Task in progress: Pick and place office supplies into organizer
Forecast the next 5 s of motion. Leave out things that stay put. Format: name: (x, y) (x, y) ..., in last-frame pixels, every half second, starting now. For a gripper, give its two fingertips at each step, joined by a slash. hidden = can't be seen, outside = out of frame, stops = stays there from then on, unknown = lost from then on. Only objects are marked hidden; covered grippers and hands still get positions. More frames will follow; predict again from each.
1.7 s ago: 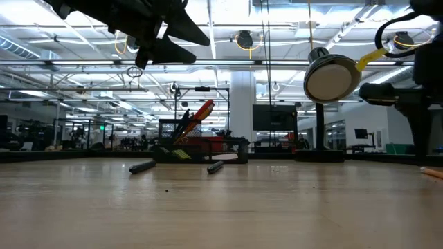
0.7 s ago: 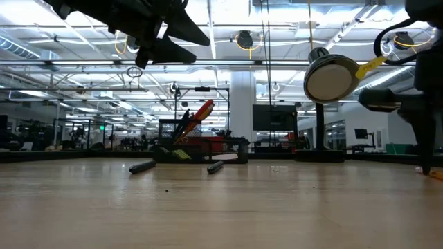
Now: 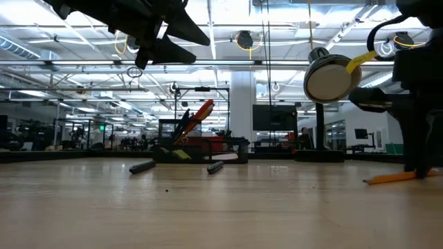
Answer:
orange wooden pencil: (410, 176) (375, 113) (340, 49) (311, 92) (291, 185) (294, 191) (294, 191) (294, 191) (294, 191) (272, 180) (287, 168)
robot's left gripper: (197, 59)/(209, 43) (201, 56)/(213, 34) (208, 57)/(218, 20) (230, 57)/(238, 20) (276, 45)/outside (275, 23)/outside (275, 16)/outside (274, 23)/outside (274, 17)/outside (274, 16)/outside (274, 12)/outside
robot's right gripper: (410, 174)/(408, 174) (384, 158)/(384, 158) (340, 95)/(340, 95) (326, 21)/(326, 21) (340, 25)/(340, 25) (383, 49)/(371, 51) (364, 110)/(341, 112) (368, 150)/(345, 151) (357, 192)/(333, 188) (353, 203)/(350, 203) (342, 156)/(341, 155)

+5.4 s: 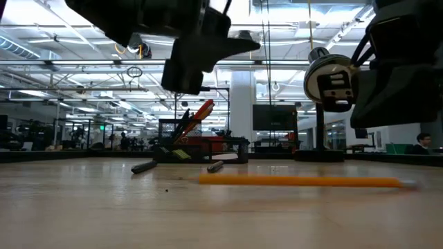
orange wooden pencil: (301, 181) (325, 232) hidden hidden hidden hidden hidden hidden (280, 210) (264, 194) (259, 193)
robot's left gripper: (259, 41)/outside (248, 65)/(262, 12) (255, 72)/(266, 21) (261, 65)/(272, 17) (267, 50)/(277, 0) (267, 50)/(276, 0) (267, 49)/outside (267, 49)/outside (267, 49)/outside (244, 79)/(258, 25) (219, 115)/(240, 69)
robot's right gripper: (353, 124)/(352, 124) (425, 123)/(421, 123) outside outside outside outside outside outside outside/(424, 246) (389, 239)/(385, 236) (377, 229)/(374, 226)

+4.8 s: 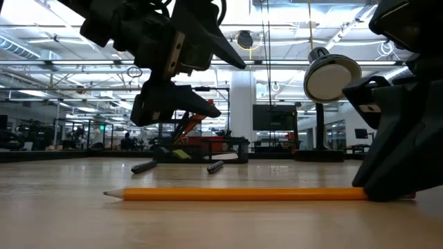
orange wooden pencil: (260, 194) (258, 192) (261, 191) (264, 191) (264, 191) (264, 191) (264, 191) (262, 191) (282, 201) (305, 193) (295, 171)
robot's left gripper: (219, 114)/(240, 68) (219, 115)/(239, 69) (215, 114)/(236, 65) (214, 111)/(234, 60) (218, 107)/(237, 55) (219, 106)/(237, 55) (223, 100)/(240, 47) (227, 95)/(243, 40) (225, 93)/(242, 36) (222, 92)/(240, 33) (221, 92)/(241, 33)
robot's right gripper: (382, 234)/(379, 231) (370, 219)/(367, 217) (383, 216)/(375, 211) (386, 186)/(364, 181) (389, 178)/(357, 174) (370, 219)/(342, 209) outside/(355, 245) outside outside/(394, 247) (381, 197)/(377, 196) (367, 176)/(363, 175)

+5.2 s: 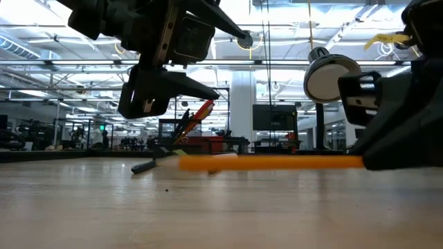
orange wooden pencil: (291, 163) (276, 116) (255, 100) (246, 100) (243, 99) (243, 93) (243, 65) (242, 37) (242, 8) hidden hidden
robot's left gripper: (217, 96)/(239, 38) (204, 98)/(229, 35) (196, 130)/(227, 63) (192, 134)/(225, 59) (203, 111)/(213, 86) (213, 92)/(215, 85) (212, 96)/(213, 93) (244, 86)/(245, 82) (273, 10)/(273, 5) outside outside
robot's right gripper: (365, 170)/(361, 168) (348, 133)/(345, 132) (320, 117)/(317, 116) (311, 116)/(309, 115) (305, 115)/(303, 114) (305, 116)/(303, 115) (332, 21)/(314, 23) outside outside/(357, 5) outside outside

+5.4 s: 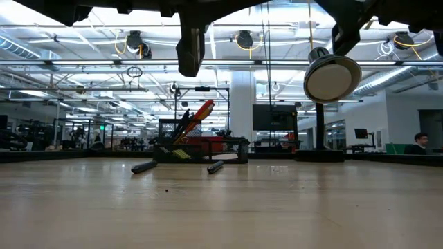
orange wooden pencil: hidden hidden hidden (263, 18) (245, 31) (226, 45) (211, 59) (204, 76) (198, 94) (192, 108) (189, 109)
robot's left gripper: outside outside (274, 14)/(277, 2) (258, 48)/outside (169, 42)/(171, 10) (141, 24)/outside (139, 9)/outside (140, 14)/outside (139, 18)/outside (139, 18)/outside (136, 27)/(133, 3)
robot's right gripper: outside outside outside outside outside/(288, 0) (244, 10)/(245, 10) (222, 20)/(222, 20) (197, 40)/(198, 40) (188, 60)/(189, 61) (184, 75)/(187, 75) (182, 56)/(187, 54)

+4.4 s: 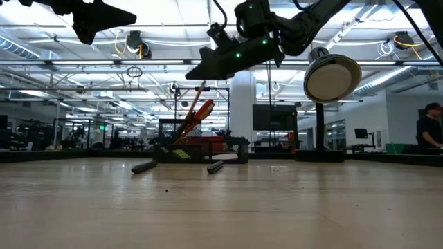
orange wooden pencil: (193, 108) (189, 109) (189, 109) (189, 109) (189, 109) (188, 110) (182, 114) (182, 117) (187, 118) stops
black pen: (180, 127) (180, 127) (180, 127) (180, 127) (180, 127) (180, 127) (174, 126) (170, 125) (171, 125) (173, 126) (174, 126)
robot's left gripper: (139, 18)/outside (137, 27)/(133, 3) (136, 27)/(133, 3) (136, 27)/(133, 2) (137, 27)/(133, 3) (137, 28)/(133, 5) (136, 29)/(133, 7) (136, 32)/(133, 10) (136, 35)/(133, 14) (139, 42)/(138, 22) (139, 42)/(138, 21)
robot's right gripper: (187, 77)/(189, 77) (181, 62)/(187, 62) (194, 70)/(199, 69) (204, 78)/(207, 78) (199, 85)/(203, 85) (194, 85)/(198, 85) (185, 87)/(186, 87) (189, 99)/(190, 99) (184, 88)/(188, 88) (183, 98)/(185, 98) (181, 59)/(184, 60)

